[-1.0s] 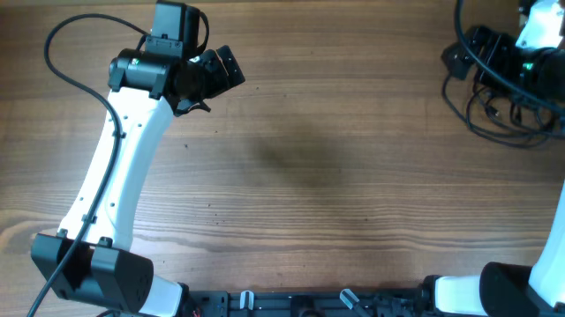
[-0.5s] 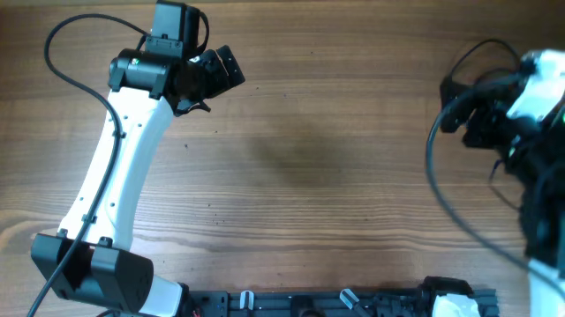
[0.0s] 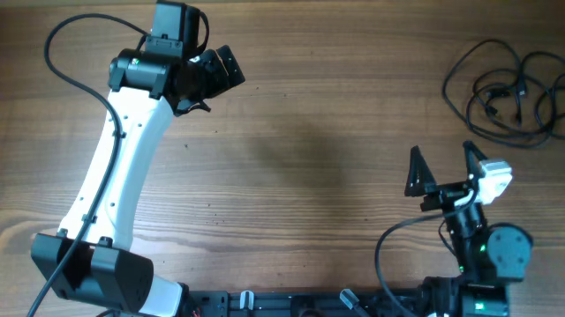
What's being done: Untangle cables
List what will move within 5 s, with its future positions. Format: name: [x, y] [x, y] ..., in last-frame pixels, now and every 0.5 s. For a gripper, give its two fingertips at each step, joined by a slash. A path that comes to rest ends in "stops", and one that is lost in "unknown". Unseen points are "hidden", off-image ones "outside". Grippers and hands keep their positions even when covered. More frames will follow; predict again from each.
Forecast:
robot's left gripper: [195, 94]/[236, 72] [195, 94]/[236, 72] [195, 94]/[236, 72] [189, 98]/[231, 77] [173, 63]/[220, 44] [132, 63]/[181, 52] [134, 140]/[185, 140] [151, 166]/[197, 167] stops
robot's right gripper: [414, 149]/[463, 142] [403, 164]/[449, 157] stops

